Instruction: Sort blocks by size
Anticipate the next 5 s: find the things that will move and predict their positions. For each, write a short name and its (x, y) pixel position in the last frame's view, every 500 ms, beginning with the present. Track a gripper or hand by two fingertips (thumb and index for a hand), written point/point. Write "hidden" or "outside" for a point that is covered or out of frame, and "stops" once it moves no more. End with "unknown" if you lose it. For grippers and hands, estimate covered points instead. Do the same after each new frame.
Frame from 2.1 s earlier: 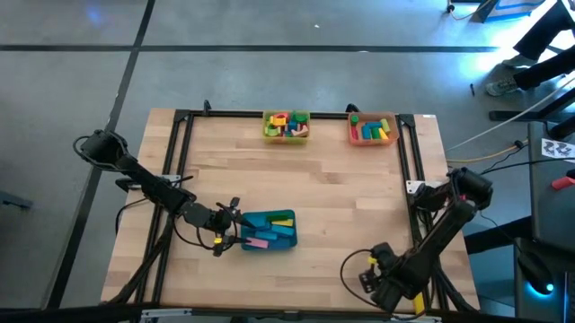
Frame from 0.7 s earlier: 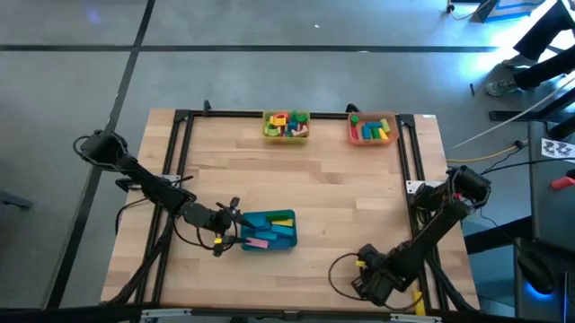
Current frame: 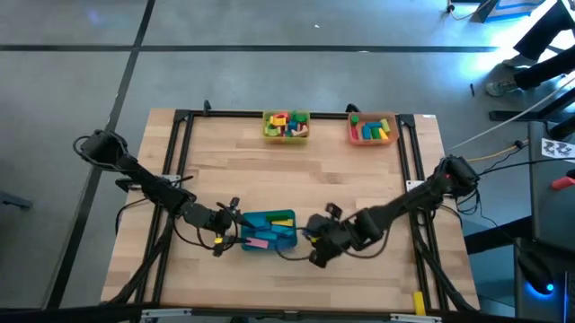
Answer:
robot's right gripper: (310, 238)/(312, 232) (280, 232)/(281, 225) (283, 236)/(283, 229) (283, 240)/(284, 223) (301, 234)/(303, 221) (333, 261)/(336, 253) (389, 285)/(391, 281) (416, 299)/(416, 298) (419, 297)/(419, 297) (417, 300)/(417, 300) (421, 301)/(421, 301)

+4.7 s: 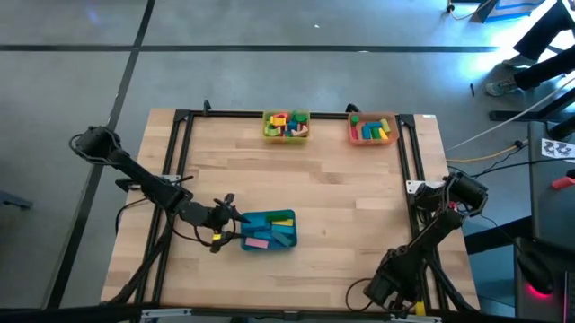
yellow rectangular block: (419, 303) (409, 296) (400, 288) hidden hidden hidden hidden hidden hidden hidden (283, 230)
robot's right gripper: (421, 302)/(421, 302) (425, 302)/(425, 302) (409, 289)/(409, 289) (383, 264)/(383, 264) (371, 250)/(371, 250) (357, 247)/(368, 244) (355, 246)/(368, 245) (360, 245)/(365, 244) (342, 241)/(347, 237) (296, 225)/(299, 219) (276, 229)/(277, 222)

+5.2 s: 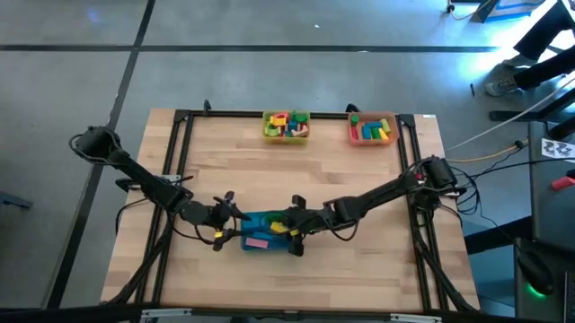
robot's left gripper: (252, 222)/(249, 234) (256, 212)/(254, 224) (254, 181)/(254, 186) (246, 171)/(246, 173) (242, 175)/(242, 175) (240, 173)/(240, 173) (239, 172)/(239, 172) (239, 170)/(239, 170) (237, 163)/(237, 163) stops
robot's right gripper: (276, 232)/(278, 221) (288, 227)/(289, 213) (296, 212)/(296, 206) (313, 196)/(313, 196) (338, 184)/(338, 183) (354, 180)/(354, 179) (360, 178)/(360, 177) stops

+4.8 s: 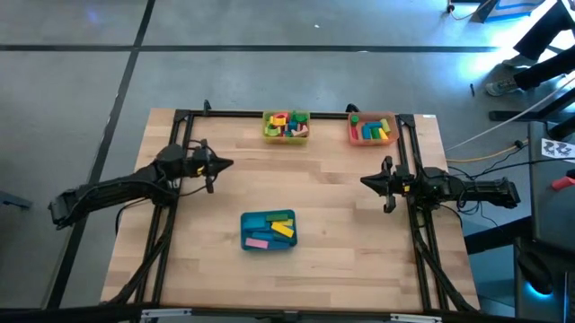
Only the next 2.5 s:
human hand: outside outside outside (542, 297)/(550, 284) (532, 285)/(535, 266) (532, 285)/(534, 266)

